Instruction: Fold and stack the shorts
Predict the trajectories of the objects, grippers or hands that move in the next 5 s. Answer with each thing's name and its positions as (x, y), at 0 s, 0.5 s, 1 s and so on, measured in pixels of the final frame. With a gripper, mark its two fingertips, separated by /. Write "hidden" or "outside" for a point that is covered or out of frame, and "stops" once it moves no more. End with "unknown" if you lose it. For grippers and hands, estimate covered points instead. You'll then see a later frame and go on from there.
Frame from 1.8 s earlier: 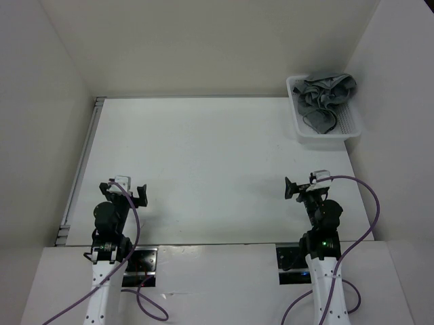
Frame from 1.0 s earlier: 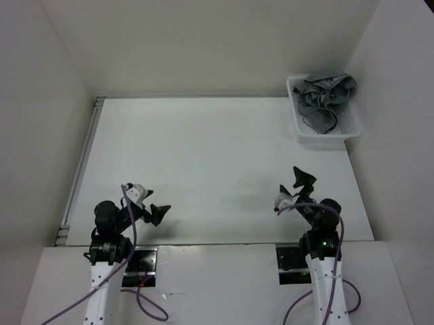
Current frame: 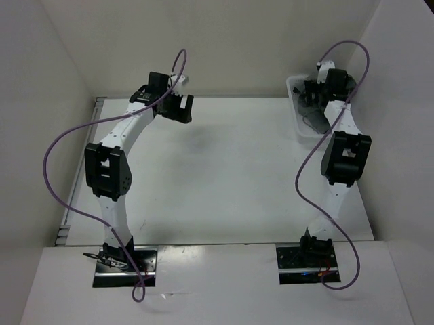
grey shorts: (323, 100) (323, 100) (323, 91) (292, 80) (232, 113) (202, 147) (202, 147) (199, 143) (198, 137) (194, 130) (195, 88)
robot's left gripper: (173, 113)/(192, 119) (178, 123)/(195, 129) (177, 123)/(195, 129) (154, 86)/(175, 91) (149, 97)/(171, 102) (151, 156)/(170, 161) (158, 163)/(170, 165) (155, 154)/(155, 154) (121, 66)/(121, 66) (124, 115)/(124, 115) (109, 50)/(109, 50)
robot's right gripper: (311, 97)/(332, 93) (315, 113)/(334, 110) (322, 103)/(322, 103) (310, 19)/(310, 19) (234, 86)/(247, 82) (229, 128)/(239, 119) (228, 162)/(235, 150) (228, 143)/(229, 143) (246, 71)/(246, 70) (250, 104)/(250, 104) (244, 35)/(244, 35)

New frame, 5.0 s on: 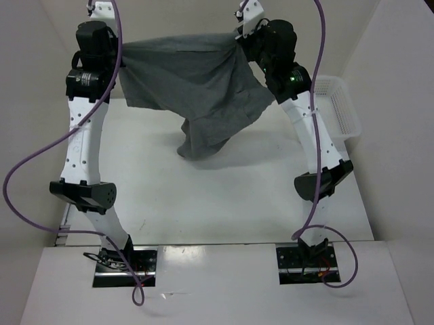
grey shorts: (195, 88) (193, 145) (196, 166) (199, 186) (200, 192) (198, 191) (197, 191) (197, 191) (195, 188) (193, 182) (193, 180)
robot's left gripper: (109, 50)/(109, 50) (131, 153)/(131, 153) (142, 205)/(142, 205) (129, 197)/(147, 204) (141, 171)/(157, 176) (149, 175)/(151, 175) (162, 121)/(180, 125) (178, 140)/(184, 142) (176, 132)/(176, 132) (147, 149)/(147, 149) (141, 146)/(144, 147)
robot's right gripper: (244, 35)/(244, 35) (262, 150)/(262, 150) (264, 203)/(264, 196) (255, 194)/(259, 172) (247, 159)/(257, 151) (245, 158)/(245, 158) (243, 151)/(244, 151) (240, 149)/(246, 146) (234, 161)/(236, 160) (233, 135)/(233, 135) (238, 139)/(238, 139)

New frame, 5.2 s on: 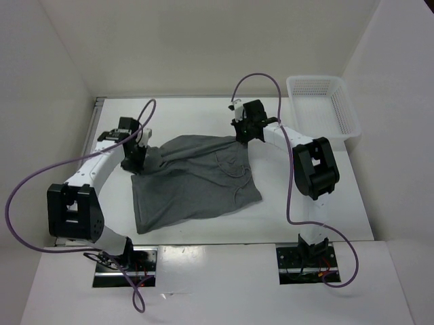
grey shorts: (193, 181) (193, 183) (193, 183) (193, 180) (197, 163) (198, 168) (198, 173) (199, 175) (199, 174) (198, 171) (195, 160)
robot's left gripper: (138, 173)/(140, 173) (123, 152)/(141, 153) (142, 154)/(157, 154) (154, 152)/(154, 152) (147, 130)/(149, 130) (143, 156)/(155, 157) (150, 158)/(160, 160) (148, 162)/(158, 165) (150, 165)/(153, 166) (150, 152)/(150, 152) (137, 102)/(137, 102)
robot's right gripper: (238, 139)/(238, 139) (234, 148)/(239, 145) (227, 136)/(234, 130) (238, 151)/(238, 151) (242, 129)/(243, 129) (236, 157)/(243, 149) (240, 151)/(249, 144) (243, 150)/(252, 143) (244, 152)/(252, 146) (249, 147)/(249, 147) (248, 129)/(248, 129)

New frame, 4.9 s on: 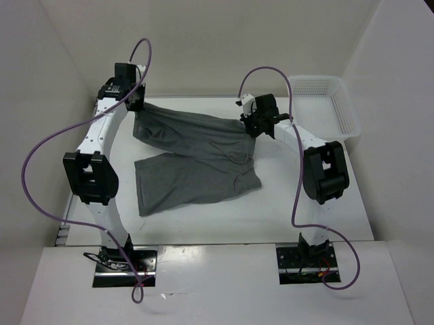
robot's left gripper: (138, 108)/(138, 108) (149, 135)/(149, 135) (141, 107)/(155, 109) (147, 133)/(160, 134) (148, 138)/(160, 139) (152, 140)/(152, 140) (141, 162)/(141, 162) (136, 146)/(148, 146) (143, 162)/(149, 161) (139, 159)/(139, 159) (134, 176)/(146, 174)
robot's right gripper: (248, 131)/(248, 131) (249, 131)/(249, 131) (246, 135)/(258, 127) (245, 133)/(257, 125) (245, 140)/(256, 132) (250, 139)/(251, 138) (252, 137)/(252, 137) (241, 133)/(247, 130) (231, 127)/(243, 122) (243, 124)/(243, 124) (240, 125)/(243, 124)

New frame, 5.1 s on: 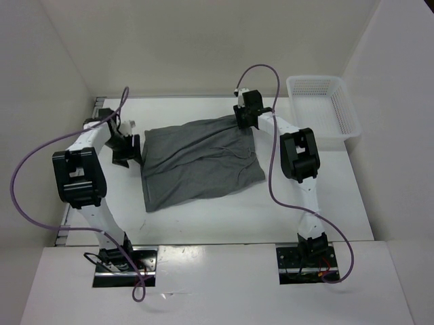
grey shorts: (201, 162) (201, 161) (201, 161) (202, 161) (202, 159) (202, 157) (201, 154) (202, 139) (206, 154) stops
robot's left gripper: (130, 167)/(143, 164) (135, 147)/(148, 145) (146, 141)/(155, 140) (143, 136)/(152, 135) (147, 135)/(155, 135) (154, 131)/(154, 131) (151, 118)/(151, 118) (144, 99)/(144, 99) (156, 171)/(156, 171) stops
robot's right gripper: (239, 125)/(243, 123) (237, 120)/(244, 117) (232, 119)/(246, 113) (235, 119)/(242, 116) (237, 118)/(242, 116) (236, 120)/(241, 118) (240, 118)/(241, 117) (244, 96)/(245, 95) (253, 153)/(253, 152) (248, 161)/(258, 149) (254, 141)/(262, 139)

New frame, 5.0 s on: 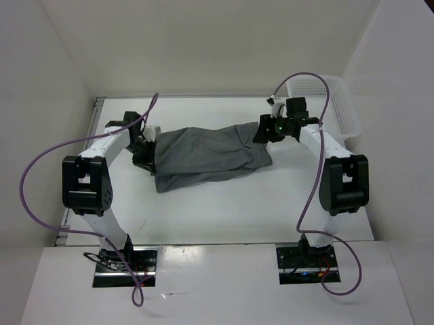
robot's left gripper: (155, 171)/(155, 171) (155, 172)/(155, 172) (155, 173)/(155, 173) (153, 152)/(153, 152) (152, 141)/(152, 141) (154, 178)/(154, 178) (155, 178)/(155, 178) (156, 173)/(156, 173) (152, 134)/(152, 134) (158, 181)/(158, 181) (154, 170)/(154, 170)
robot's right gripper: (254, 141)/(262, 139) (250, 139)/(261, 139) (253, 151)/(258, 150) (253, 134)/(253, 134) (257, 122)/(257, 122) (262, 137)/(266, 135) (257, 150)/(264, 149) (248, 150)/(250, 150) (248, 108)/(248, 108) (262, 145)/(262, 145) (269, 140)/(269, 140)

